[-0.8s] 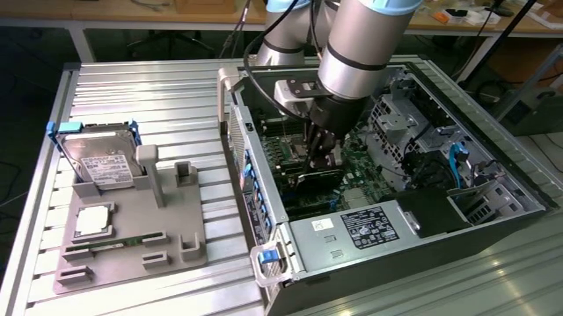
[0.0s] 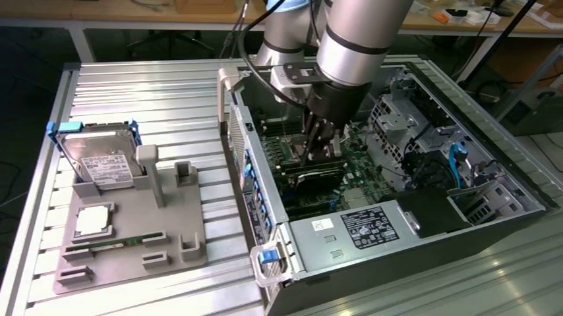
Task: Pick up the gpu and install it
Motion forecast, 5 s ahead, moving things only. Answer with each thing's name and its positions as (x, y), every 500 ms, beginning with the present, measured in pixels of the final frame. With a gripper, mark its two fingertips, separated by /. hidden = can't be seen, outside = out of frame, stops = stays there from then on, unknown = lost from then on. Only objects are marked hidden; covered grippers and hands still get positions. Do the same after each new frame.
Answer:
gripper: (307, 161)/(307, 162) (300, 162)/(300, 163) (291, 164)/(291, 164) (282, 164)/(282, 165) (276, 162)/(277, 163) (271, 162)/(271, 162) (271, 162)/(271, 162) (269, 162)/(269, 163) (269, 164)/(269, 164) (269, 163)/(269, 164) (272, 159)/(272, 160)

